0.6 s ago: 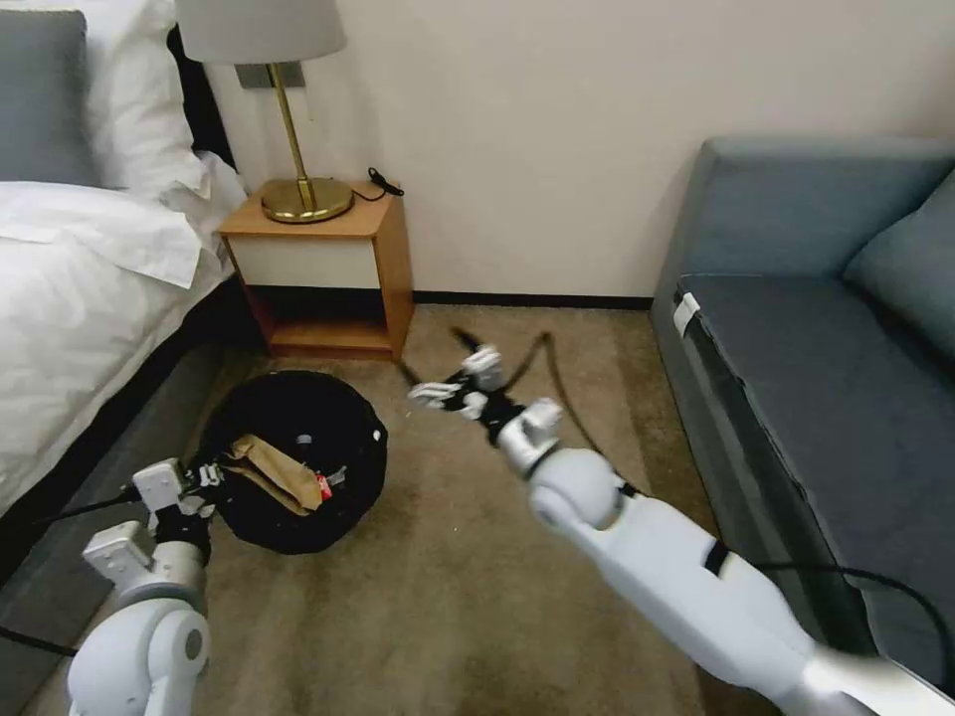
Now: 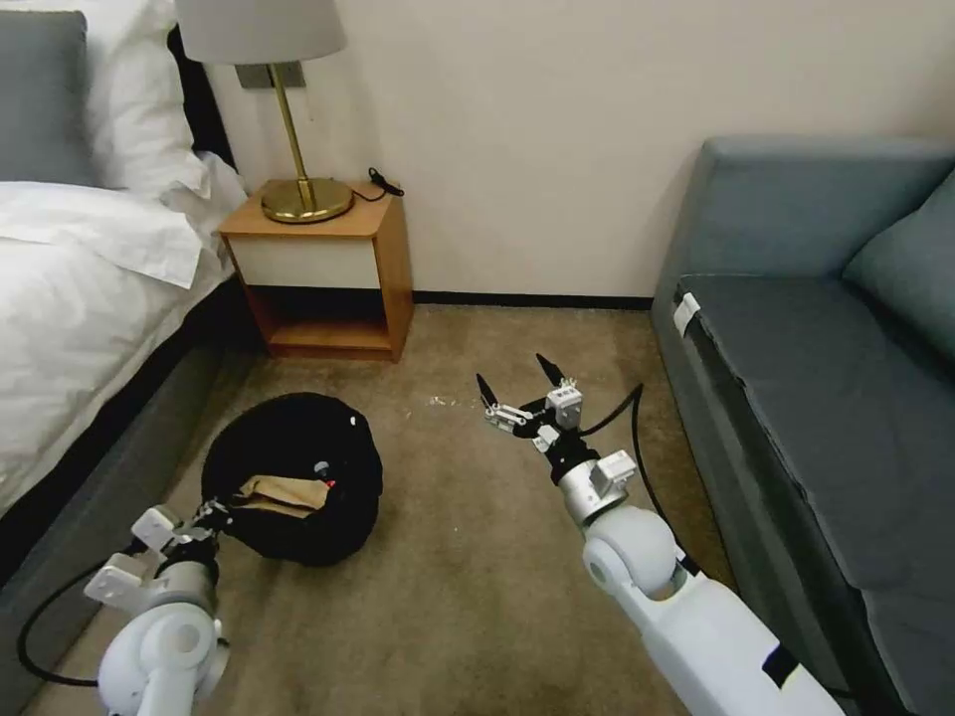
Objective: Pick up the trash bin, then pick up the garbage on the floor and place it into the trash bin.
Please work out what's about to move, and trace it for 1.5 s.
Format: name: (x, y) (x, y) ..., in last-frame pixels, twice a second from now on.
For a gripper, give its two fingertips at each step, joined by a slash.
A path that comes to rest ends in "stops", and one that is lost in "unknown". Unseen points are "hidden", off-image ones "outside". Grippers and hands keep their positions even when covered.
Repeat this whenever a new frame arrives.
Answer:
trash bin with black liner: (293, 479) (293, 504) stops
robot's left gripper: (214, 495)/(216, 492) (190, 497)/(212, 479) (142, 420)/(225, 408) (235, 434)/(309, 425)
robot's right gripper: (539, 357)/(481, 377) (549, 365)/(489, 383) (590, 388)/(522, 404) (714, 430)/(630, 433)

